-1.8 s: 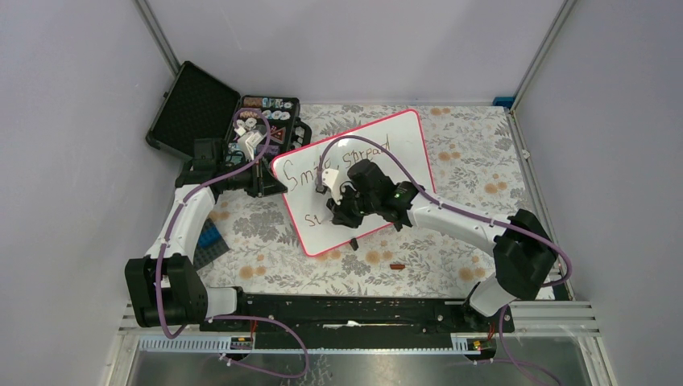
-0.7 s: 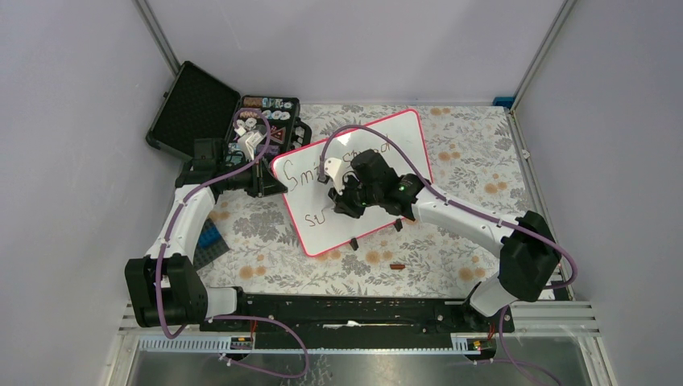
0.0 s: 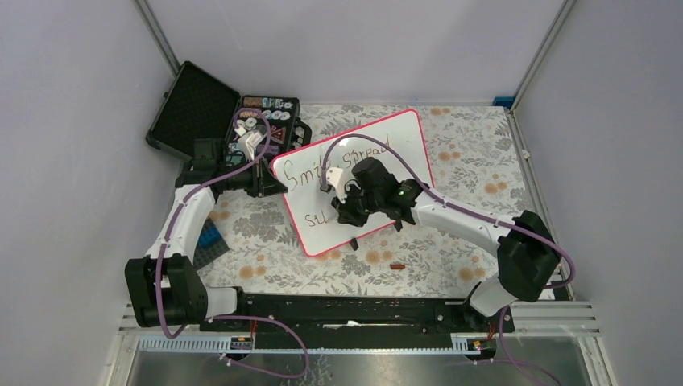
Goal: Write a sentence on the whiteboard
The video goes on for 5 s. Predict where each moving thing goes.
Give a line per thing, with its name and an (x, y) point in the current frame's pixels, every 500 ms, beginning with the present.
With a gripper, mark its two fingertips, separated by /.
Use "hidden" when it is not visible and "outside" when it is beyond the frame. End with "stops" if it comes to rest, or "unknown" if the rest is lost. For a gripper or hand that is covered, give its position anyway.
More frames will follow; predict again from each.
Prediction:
robot's right gripper: (339, 220)/(340, 217) (345, 216)/(345, 214) (348, 208)/(349, 206) (343, 210)/(344, 208) (342, 210)/(343, 208) (341, 212)/(342, 210) (342, 216)/(343, 213) (342, 215)/(343, 213) (342, 208)/(343, 206) (345, 208)/(346, 205) (348, 215)/(349, 212)

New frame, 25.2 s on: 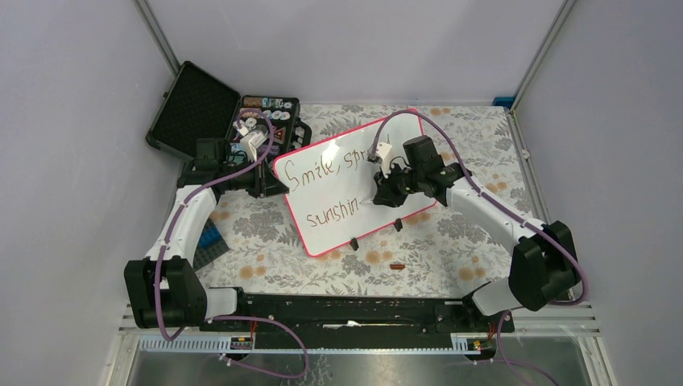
white marker pen: (375, 200) (378, 199) (382, 195) (380, 192) (376, 195) (376, 202) (380, 202) (383, 202) (387, 201) stops
robot's right gripper: (375, 201)/(376, 199) (379, 200)/(380, 198) (382, 196)/(384, 194) (380, 192)/(381, 190) (375, 196)/(376, 194) (375, 203)/(377, 201) (380, 202)/(382, 200) (383, 203)/(384, 201) (385, 202)/(386, 200) stops

